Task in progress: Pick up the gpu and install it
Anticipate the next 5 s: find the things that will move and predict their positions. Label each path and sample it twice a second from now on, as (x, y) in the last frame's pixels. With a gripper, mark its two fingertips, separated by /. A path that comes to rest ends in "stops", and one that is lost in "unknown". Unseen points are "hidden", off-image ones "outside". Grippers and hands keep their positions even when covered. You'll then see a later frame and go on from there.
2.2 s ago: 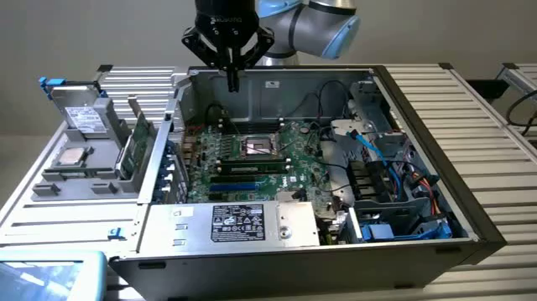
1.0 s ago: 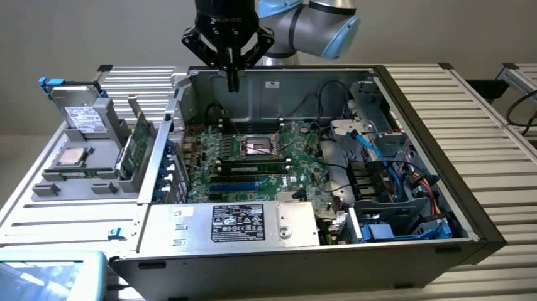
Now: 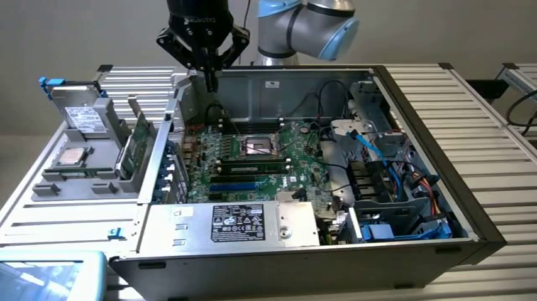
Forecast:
gripper: (214, 88)/(213, 88) (200, 88)/(199, 88) (186, 88)/(184, 88) (172, 89)/(171, 89) (158, 89)/(157, 89) (144, 90)/(143, 90) (130, 92)/(129, 92) (116, 93)/(115, 93) (104, 94)/(102, 94) (100, 96)/(99, 96) (100, 97)/(99, 97)

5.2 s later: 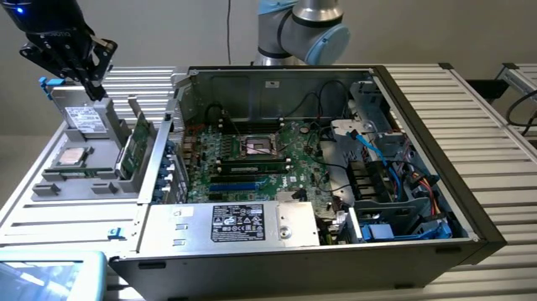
gripper: (100, 97)/(99, 97) (100, 97)/(99, 97) (100, 97)/(99, 97) (104, 97)/(94, 97) (109, 97)/(89, 97) (107, 101)/(87, 101) (109, 104)/(89, 104) (111, 106)/(92, 106) (113, 110)/(94, 110) (114, 114)/(95, 114) (115, 118)/(97, 118)

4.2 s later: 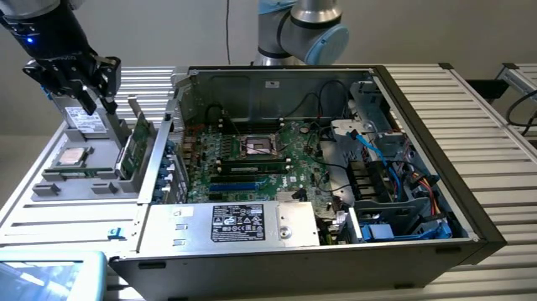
gripper: (113, 111)/(94, 112) (114, 115)/(95, 116) (116, 119)/(98, 119) (120, 122)/(101, 122) (122, 125)/(103, 125) (123, 127)/(105, 128) (126, 131)/(108, 132) (131, 134)/(113, 135) (132, 137)/(115, 138) (134, 140)/(116, 141) (136, 143)/(118, 144)

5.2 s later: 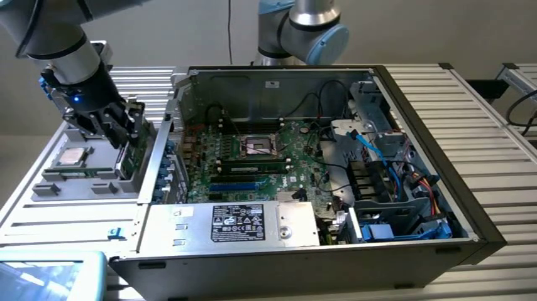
gripper: (137, 144)/(120, 145) (139, 146)/(122, 147) (139, 147)/(122, 148) (140, 148)/(123, 149) (140, 150)/(124, 151) (141, 151)/(125, 152) (142, 150)/(126, 151) (143, 151)/(126, 152) stops

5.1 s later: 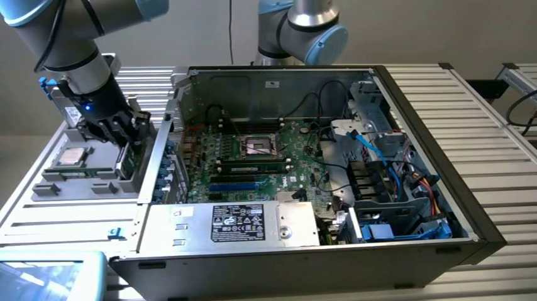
green graphics card: (134, 147) (130, 140) (125, 133) (121, 126) (117, 119) (111, 111) (107, 102) (108, 92) (109, 83) (111, 74) (115, 66)
gripper: (139, 151)/(130, 152) (136, 145)/(127, 146) (133, 138)/(123, 138) (128, 130)/(119, 130) (124, 122)/(114, 122) (119, 113)/(109, 113) (113, 103)/(103, 104) (108, 94)/(97, 94) (105, 82)/(93, 83) (110, 71)/(98, 71) (122, 65)/(110, 65)

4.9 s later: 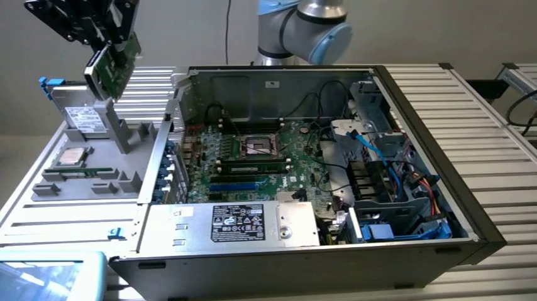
green graphics card: (112, 66) (126, 65) (141, 63) (156, 62) (171, 65) (186, 68) (202, 71) (218, 74) (234, 77) (250, 78) (264, 78)
gripper: (119, 65)/(107, 66) (133, 62)/(121, 62) (148, 60)/(136, 60) (163, 60)/(151, 60) (179, 60)/(166, 60) (194, 62)/(182, 62) (209, 65)/(197, 66) (225, 70)/(213, 70) (240, 73)/(228, 73) (254, 75)/(243, 75) (269, 76)/(257, 77)

